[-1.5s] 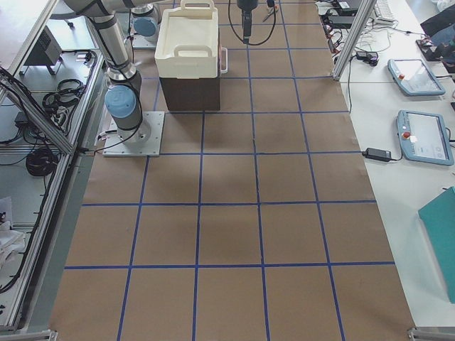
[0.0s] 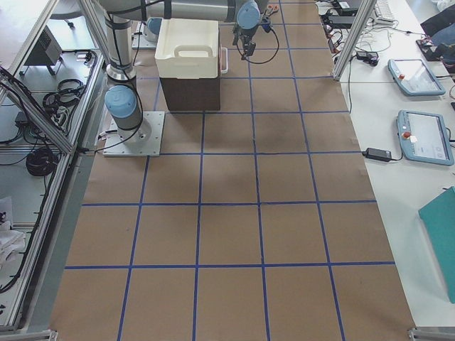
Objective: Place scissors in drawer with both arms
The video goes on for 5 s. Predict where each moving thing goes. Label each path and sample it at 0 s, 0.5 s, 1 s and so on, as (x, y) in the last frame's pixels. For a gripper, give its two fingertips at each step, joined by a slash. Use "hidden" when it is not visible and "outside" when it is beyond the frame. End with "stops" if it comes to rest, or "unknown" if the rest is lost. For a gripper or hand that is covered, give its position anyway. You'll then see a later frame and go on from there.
robot's left gripper: outside outside (269, 7)/(258, 4) (273, 12)/(262, 9) (274, 14)/(263, 11) (273, 16)/(263, 14) (272, 16)/(265, 15) (272, 17)/(265, 15) (271, 17)/(265, 15) (270, 15)/(266, 14) (270, 12)/(267, 11)
robot's right gripper: (234, 47)/(243, 60) (235, 57)/(251, 65) (230, 56)/(247, 62) (231, 58)/(248, 60) (227, 60)/(244, 62) (226, 60)/(243, 63) (225, 61)/(241, 64) (224, 63)/(241, 67) (223, 65)/(239, 68) (226, 67)/(236, 69) (228, 67)/(235, 69)

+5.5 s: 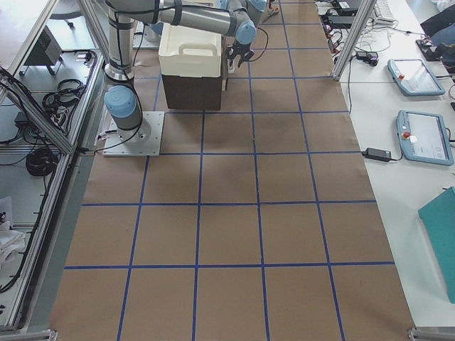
wooden drawer with white handle: (209, 63) (212, 63) (216, 63) (220, 63) (225, 63) (229, 63) (232, 64) (236, 64) stops
robot's left gripper: (269, 10)/(265, 9) (268, 10)/(264, 9) (274, 12)/(264, 11) (274, 16)/(265, 15) (273, 18)/(265, 17) (272, 18)/(267, 17) (272, 15)/(267, 14) (271, 11)/(265, 11) (268, 6)/(263, 5) (265, 7)/(259, 7) (260, 13)/(254, 14)
robot's right gripper: (231, 66)/(238, 67) (233, 65)/(241, 66) (238, 64)/(246, 65) (243, 64)/(251, 65) (246, 63)/(253, 64) (249, 63)/(256, 64) (255, 64)/(262, 65) (258, 66)/(265, 67) (260, 66)/(267, 67) stops

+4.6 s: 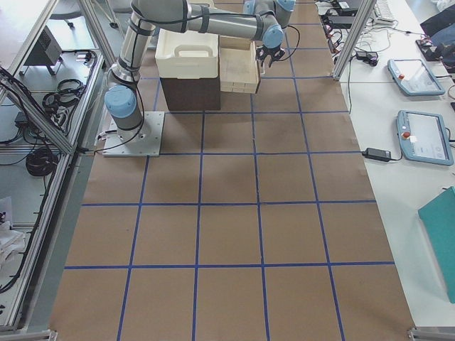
orange-handled scissors: hidden hidden hidden hidden (243, 37) (240, 47) (238, 56) (236, 61) stops
robot's left gripper: (265, 7)/(259, 7) (259, 14)/(253, 15) (253, 21)/(247, 21) (249, 29)/(242, 30) (246, 43)/(239, 44) (241, 54)/(234, 55) (242, 60)/(235, 61) (240, 64)/(233, 64) (249, 49)/(232, 52) (255, 4)/(241, 10) outside
robot's right gripper: (262, 66)/(269, 67) (262, 65)/(270, 66) (263, 52)/(281, 54) (257, 39)/(276, 46) (256, 31)/(268, 43) (256, 29)/(259, 43) (253, 30)/(254, 44) stops

